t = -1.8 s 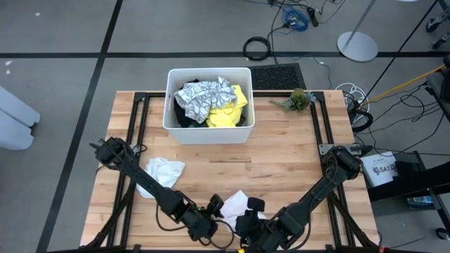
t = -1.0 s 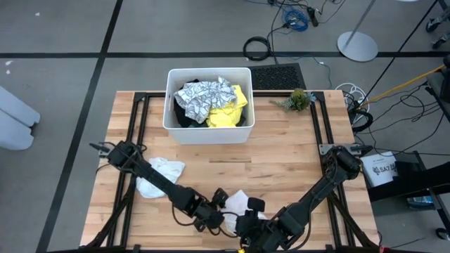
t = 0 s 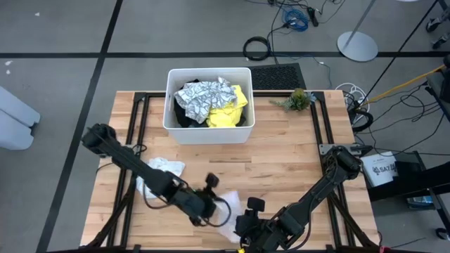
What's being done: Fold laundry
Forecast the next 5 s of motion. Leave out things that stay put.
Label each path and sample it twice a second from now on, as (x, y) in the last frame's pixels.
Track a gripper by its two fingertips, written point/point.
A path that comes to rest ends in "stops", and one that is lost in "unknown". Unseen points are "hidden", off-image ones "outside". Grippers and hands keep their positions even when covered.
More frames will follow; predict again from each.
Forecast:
pale pink garment: (229, 214) (212, 162) (199, 117) (204, 112) (210, 106) (218, 108) (223, 109) (226, 109) (221, 114) (216, 117) (215, 117)
robot's left gripper: (224, 203)/(223, 203) (211, 158)/(211, 159) (187, 96)/(187, 96) (190, 75)/(190, 76) (206, 90)/(206, 90) (216, 103)/(216, 103) (219, 113)/(219, 113) (221, 115)/(221, 115) (213, 107)/(215, 112) (200, 102)/(203, 110) (169, 131)/(169, 139)
robot's right gripper: (235, 230)/(236, 220) (233, 230)/(234, 220) (231, 226)/(233, 216) stops

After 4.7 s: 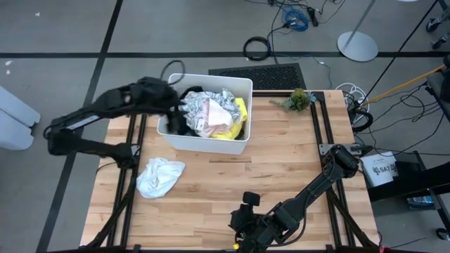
white garment: (160, 177) (160, 177) (160, 177) (160, 178) (160, 178) (164, 179) (175, 181) (181, 192) (196, 188) (199, 190) (200, 193)
robot's left gripper: (188, 103)/(190, 111) (160, 154)/(158, 161) (164, 169)/(162, 176) (173, 162)/(174, 169) (177, 163)/(178, 170) (178, 166)/(178, 170) (192, 178)/(192, 178) (186, 188)/(186, 188) (189, 189)/(188, 190) (189, 190)/(188, 191) (192, 185)/(192, 186)
robot's right gripper: (229, 224)/(231, 214) (229, 224)/(231, 214) (228, 221)/(230, 211) (228, 221)/(230, 211) (228, 221)/(229, 211) (228, 221)/(229, 211) (228, 221)/(230, 211) (234, 221)/(237, 212) (227, 217)/(229, 207) (223, 210)/(225, 201) (219, 219)/(221, 209)

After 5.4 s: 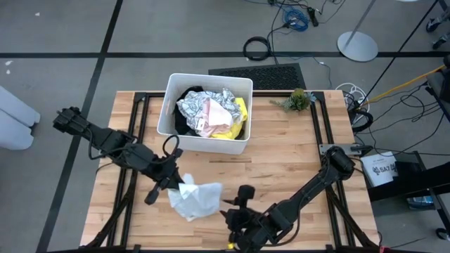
white garment: (195, 199) (195, 199) (194, 199) (191, 203) (190, 217) (193, 211) (189, 213) (194, 209) (206, 194) (215, 177) (212, 184)
robot's left gripper: (190, 188)/(189, 189) (187, 192)/(187, 192) (186, 193)/(186, 194) (185, 200)/(185, 201) (182, 205)/(182, 205) (182, 205)/(182, 205) (182, 205)/(182, 205) (183, 204)/(182, 205) (196, 180)/(196, 180) (202, 196)/(202, 196) (206, 199)/(206, 199)
robot's right gripper: (221, 209)/(223, 200) (220, 195)/(221, 186) (215, 198)/(216, 188) (207, 192)/(208, 182) (206, 211)/(205, 202) (206, 222)/(203, 212) (202, 222)/(201, 212) (200, 214)/(200, 214) (219, 177)/(219, 177) (224, 203)/(224, 203) (219, 195)/(219, 195)

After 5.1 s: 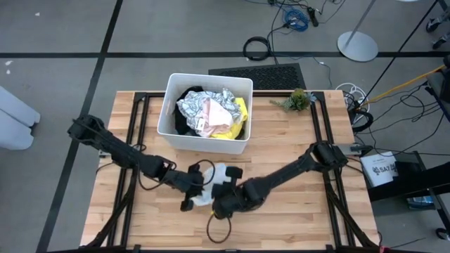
robot's left gripper: (207, 194)/(207, 195) (197, 199)/(196, 205) (191, 189)/(190, 196) (201, 182)/(201, 190) (209, 191)/(210, 199) (212, 181)/(214, 188) (212, 186)/(212, 187) (207, 184)/(207, 184) (202, 177)/(202, 177) (202, 178)/(202, 180) (207, 169)/(207, 181)
robot's right gripper: (219, 190)/(219, 190) (221, 185)/(221, 185) (222, 189)/(222, 189) (215, 186)/(215, 186) (213, 186)/(213, 186) (213, 185)/(213, 185) (213, 186)/(213, 186) (217, 188)/(217, 188) (224, 204)/(224, 204) (222, 207)/(222, 207) (222, 208)/(223, 207)

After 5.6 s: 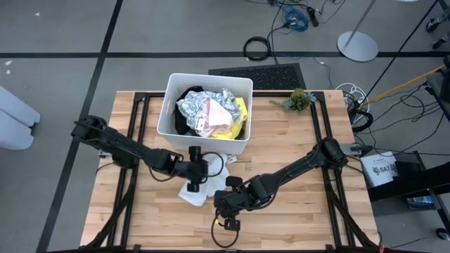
white garment: (206, 179) (206, 184) (205, 189) (199, 166) (194, 120) (203, 102) (212, 109) (219, 108) (224, 105) stops
white plastic bin: (206, 113) (206, 113) (206, 113) (206, 113) (206, 113) (206, 113) (206, 113) (209, 111) (211, 109) (213, 108) (214, 107)
robot's left gripper: (209, 162)/(208, 174) (212, 175)/(211, 185) (210, 181)/(210, 182) (203, 178)/(203, 178) (179, 108)/(180, 108) (199, 94)/(199, 95) (213, 106)/(213, 107) (219, 107)/(220, 108) (229, 97)/(229, 97) (226, 97)/(229, 104) (208, 89)/(211, 97)
robot's right gripper: (222, 208)/(222, 207) (222, 208)/(222, 207) (223, 208)/(223, 207) (239, 212)/(239, 211) (238, 210)/(238, 209) (231, 199)/(231, 198) (231, 176)/(231, 175) (244, 161)/(244, 160) (254, 142)/(255, 142) stops

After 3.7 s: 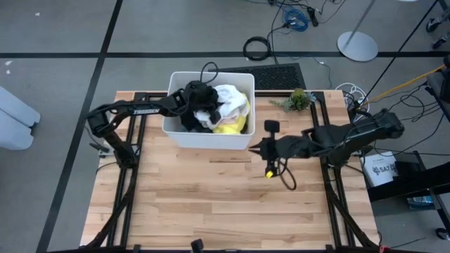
robot's left gripper: (224, 102)/(224, 103) (229, 95)/(231, 98) (220, 92)/(223, 100) (196, 91)/(199, 99) (178, 108)/(180, 116) (173, 119)/(174, 127) (176, 124)/(177, 132) (173, 128)/(172, 136) (174, 141)/(172, 148) (180, 149)/(179, 155) (182, 150)/(181, 156)
robot's right gripper: (249, 151)/(249, 150) (256, 139)/(256, 139) (255, 142)/(255, 141) (253, 147)/(253, 146) (256, 144)/(256, 143) (255, 147)/(255, 146) (261, 151)/(261, 151) (262, 152)/(262, 152) (262, 152)/(262, 152) (262, 149)/(262, 148) (264, 145)/(264, 145)

